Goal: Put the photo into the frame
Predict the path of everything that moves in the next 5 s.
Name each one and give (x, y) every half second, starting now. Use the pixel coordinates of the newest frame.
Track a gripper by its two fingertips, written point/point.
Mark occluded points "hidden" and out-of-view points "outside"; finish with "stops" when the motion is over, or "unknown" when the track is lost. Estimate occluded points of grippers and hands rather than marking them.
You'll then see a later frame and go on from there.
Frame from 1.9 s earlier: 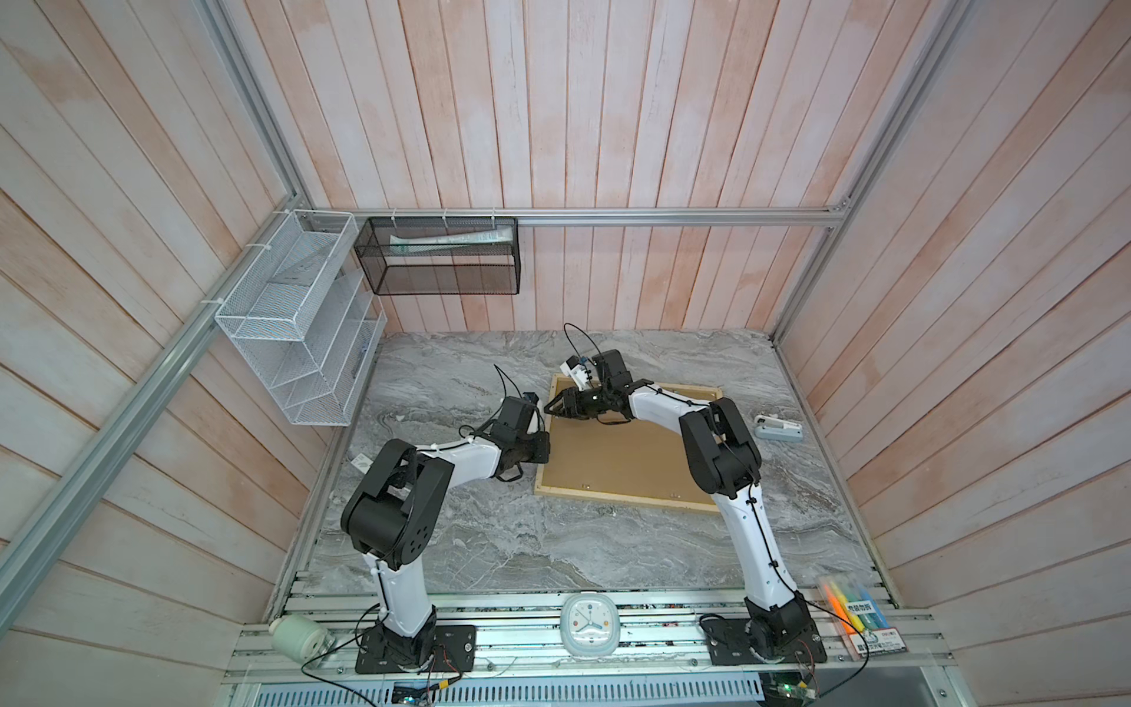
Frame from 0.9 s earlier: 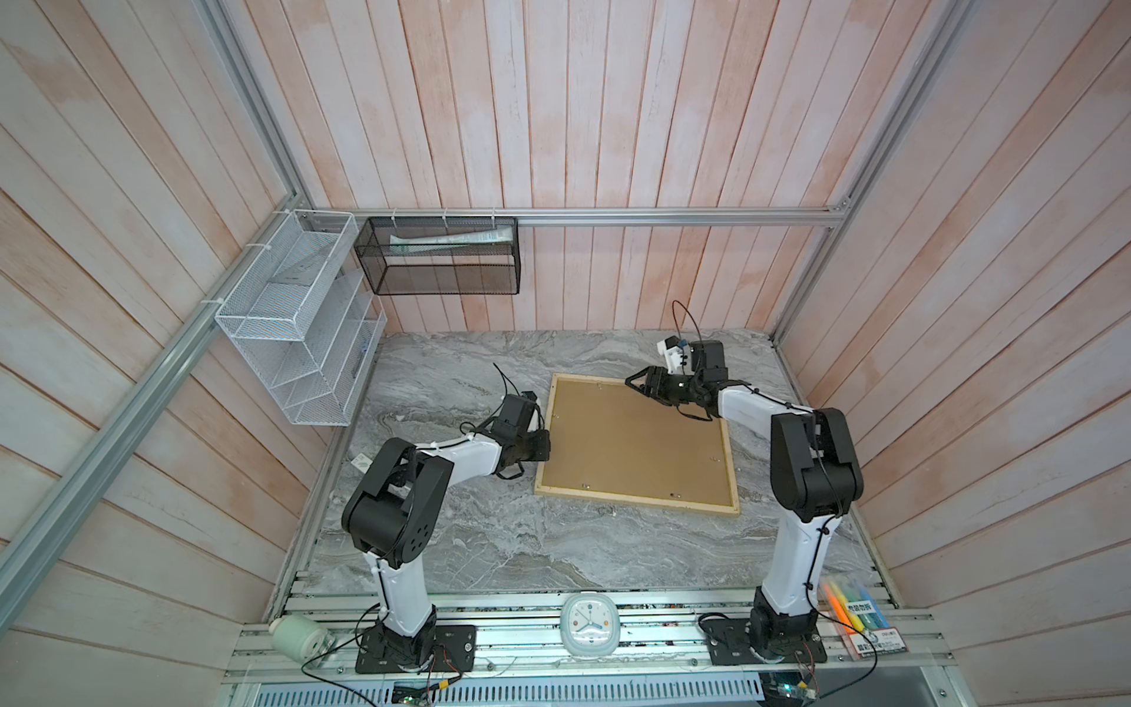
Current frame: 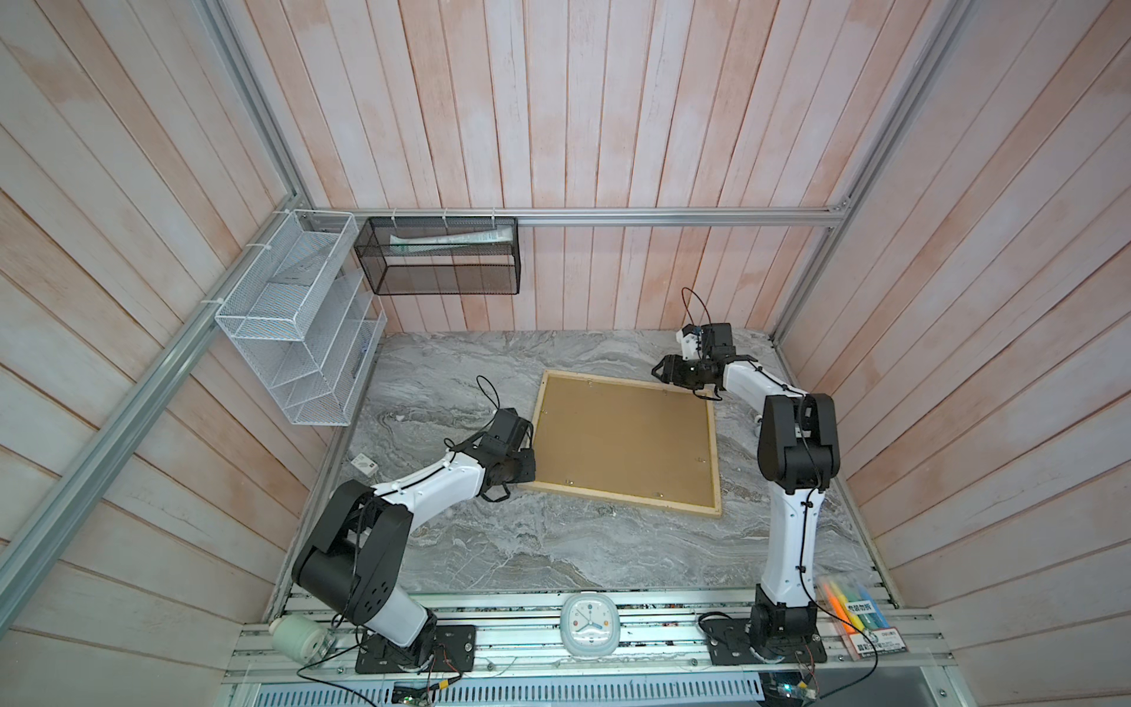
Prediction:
wooden picture frame: (624, 437) (624, 437) (625, 434) (614, 427) (604, 432) (603, 435) (603, 435) (603, 435) (607, 445) (609, 456) (610, 460)
robot's left gripper: (517, 466)/(527, 466) (526, 497)/(536, 497) (532, 485)/(543, 484) (523, 440)/(534, 438) (521, 431)/(531, 430) (516, 427)/(530, 426) (524, 423)/(536, 422) (530, 429)/(537, 429) (534, 439)/(540, 438) (536, 450)/(542, 450) (536, 450)/(542, 450)
robot's right gripper: (653, 371)/(669, 376) (660, 377)/(675, 381) (667, 379)/(681, 383) (681, 411)/(693, 417) (669, 462)/(681, 470) (668, 451)/(681, 458) (665, 449)/(678, 456) (629, 409)/(640, 415) (577, 395)/(587, 400) (549, 403)/(560, 407) (536, 403)/(546, 406)

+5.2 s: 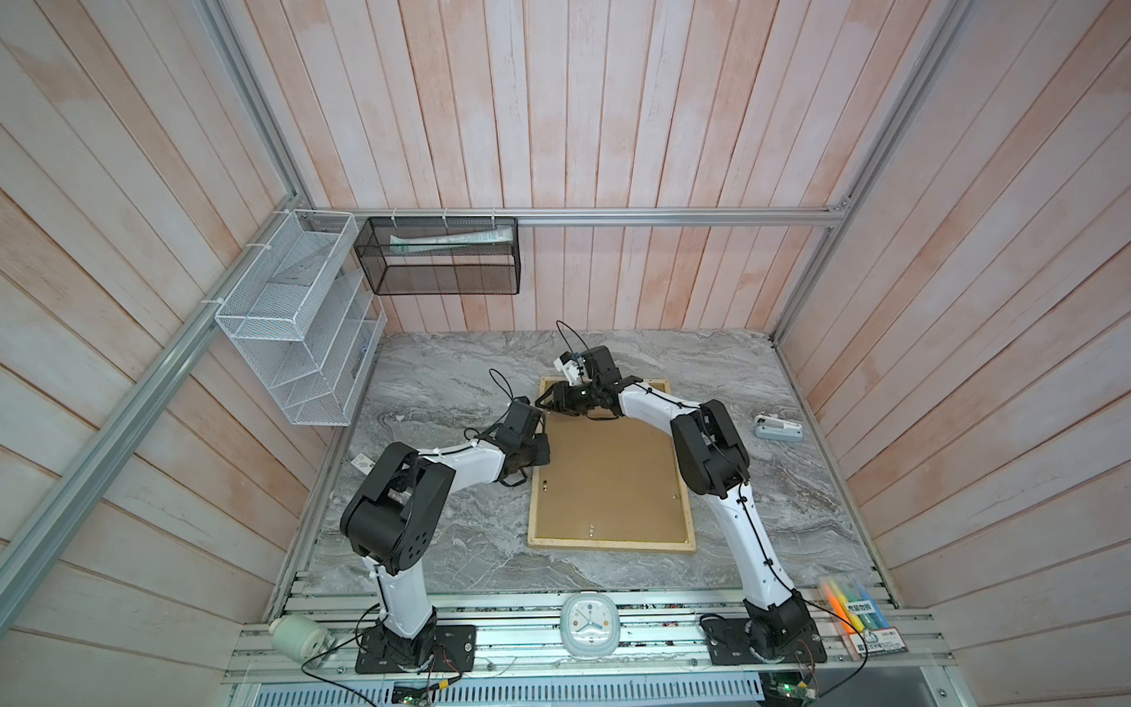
robot's left gripper: (536, 450)/(542, 450) (536, 450)/(542, 450) (536, 450)/(542, 450) (537, 450)/(542, 450) (536, 451)/(542, 450) (536, 451)/(542, 450) (535, 450)/(541, 450) (526, 444)/(531, 443) (518, 443)/(529, 440) (511, 495)/(524, 494) (516, 502)/(529, 502)
robot's right gripper: (535, 405)/(544, 408) (537, 412)/(547, 414) (547, 408)/(556, 411) (543, 406)/(552, 409) (537, 409)/(546, 412) (535, 411)/(543, 413) (564, 414)/(574, 418) (584, 427)/(594, 430) (570, 450)/(580, 453) (552, 460)/(563, 463) (535, 477)/(544, 480)

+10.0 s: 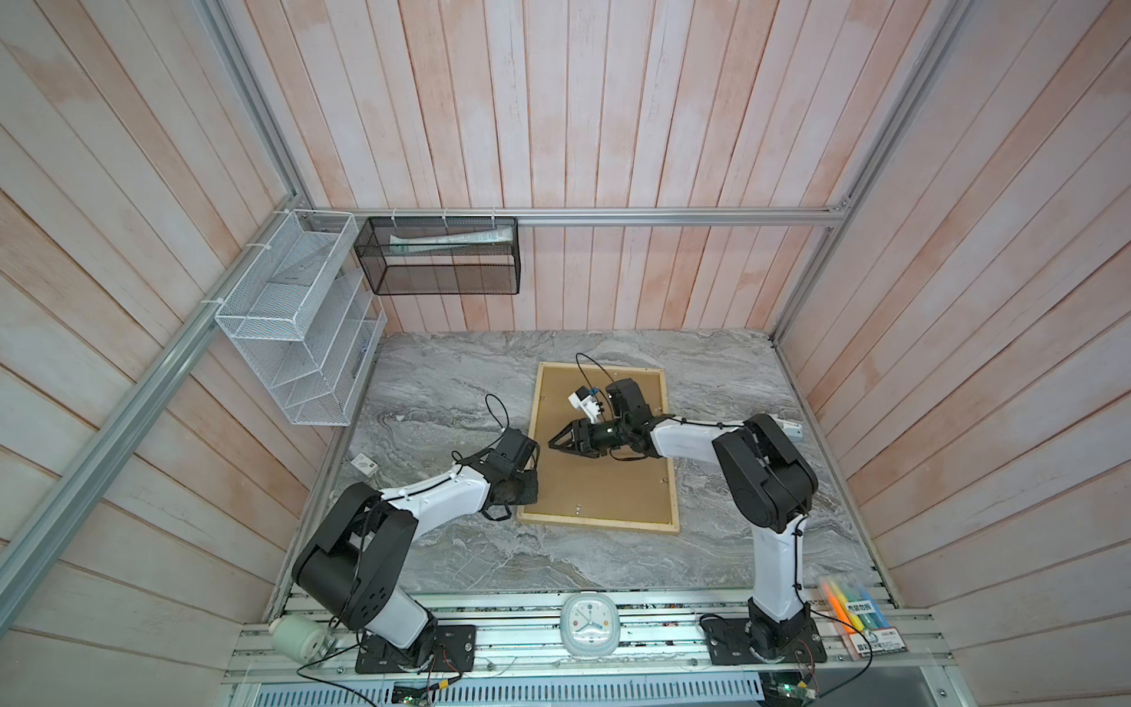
wooden picture frame: (601, 442) (599, 435) (599, 435) (601, 435) (608, 435) (606, 435) (576, 438) (567, 437) (574, 435) (590, 430) (610, 421)
robot's left gripper: (520, 490)/(527, 490) (511, 463)/(525, 463) (498, 497)/(515, 492) (515, 507)/(531, 501) (512, 495)/(529, 489) (507, 458)/(524, 452) (505, 492)/(524, 484) (499, 502)/(519, 493) (505, 498)/(521, 493) (517, 472)/(525, 470) (529, 440)/(538, 440)
robot's right gripper: (549, 445)/(559, 449) (614, 411)/(629, 415) (655, 408)/(672, 413) (660, 419)/(676, 425) (659, 438)/(675, 444) (659, 453)/(673, 462) (613, 479)/(626, 487) (603, 474)/(618, 482) (617, 455)/(631, 462) (637, 445)/(651, 454) (650, 445)/(664, 454)

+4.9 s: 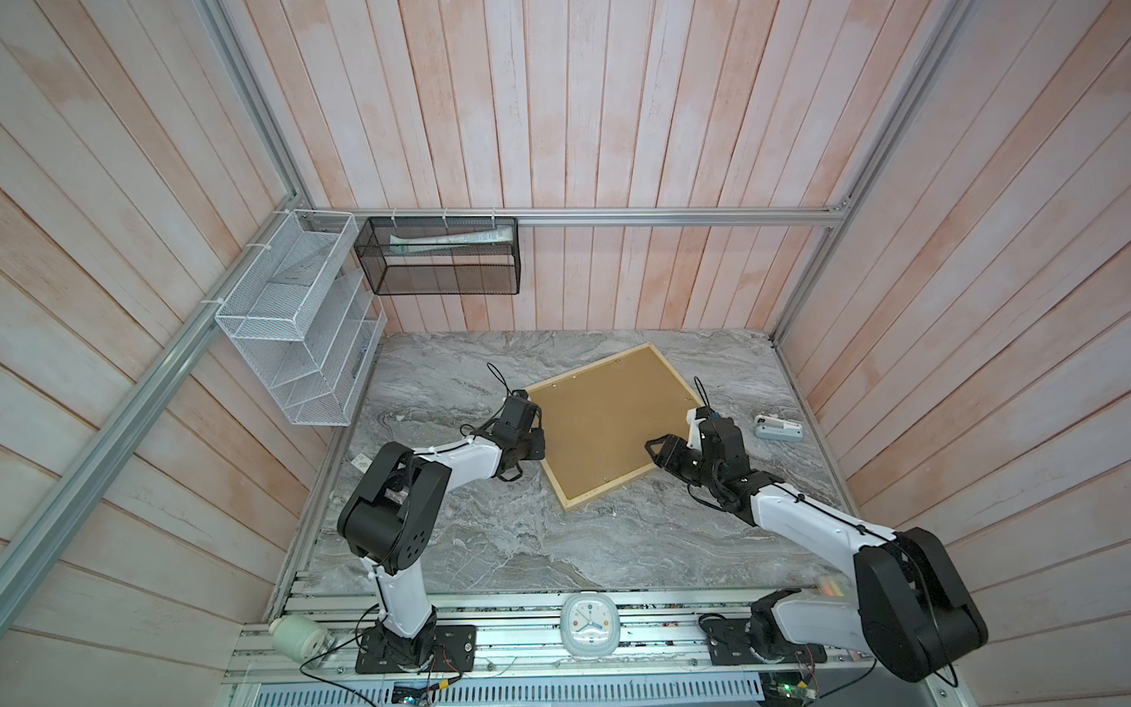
wooden picture frame: (610, 421) (610, 421) (610, 421) (613, 423) (625, 431) (632, 446) (634, 454) (632, 458) stops
robot's left gripper: (530, 441)/(534, 441) (527, 447)/(544, 445) (538, 468)/(554, 465) (542, 464)/(550, 463) (539, 453)/(545, 453) (538, 464)/(543, 464) (534, 469)/(544, 469) (535, 470)/(541, 470) (529, 479)/(535, 478) stops
robot's right gripper: (648, 444)/(662, 453) (653, 446)/(668, 455) (651, 447)/(666, 456) (651, 446)/(666, 456) (649, 449)/(663, 458) (621, 435)/(636, 442) (584, 442)/(595, 445) (563, 450)/(572, 452) (557, 453)/(566, 456) (560, 454)/(567, 456) (551, 447)/(558, 449)

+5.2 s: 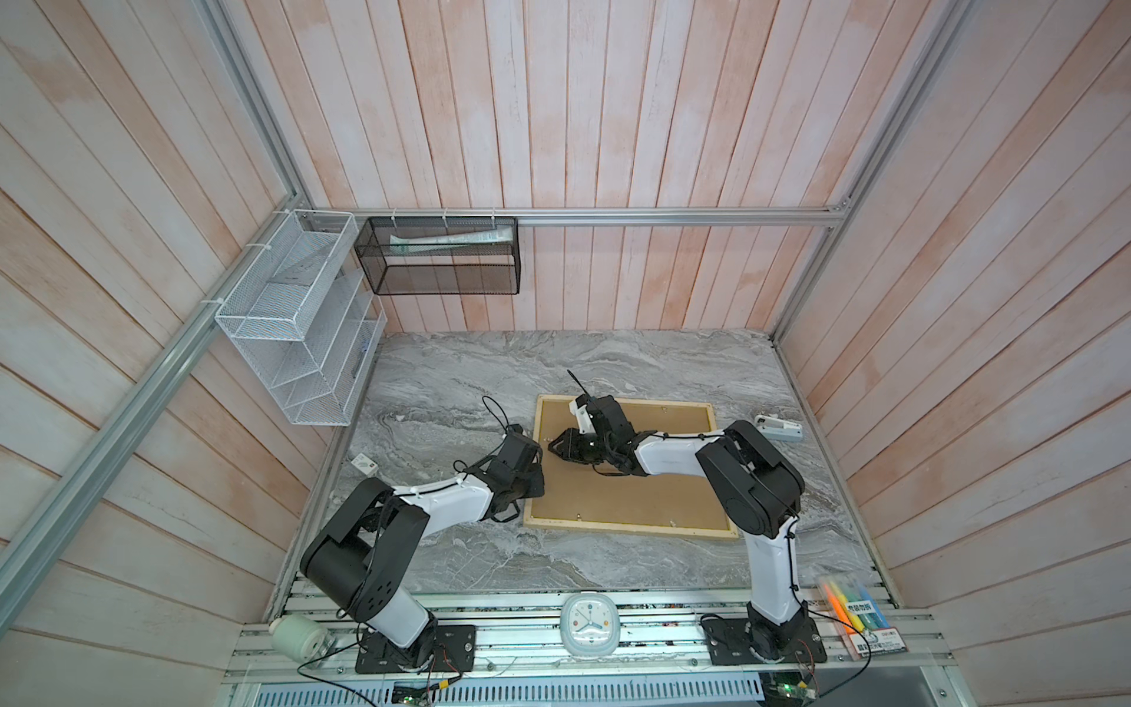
robot's right gripper: (548, 447)/(555, 449) (543, 438)/(550, 440) (543, 430)/(550, 432) stops

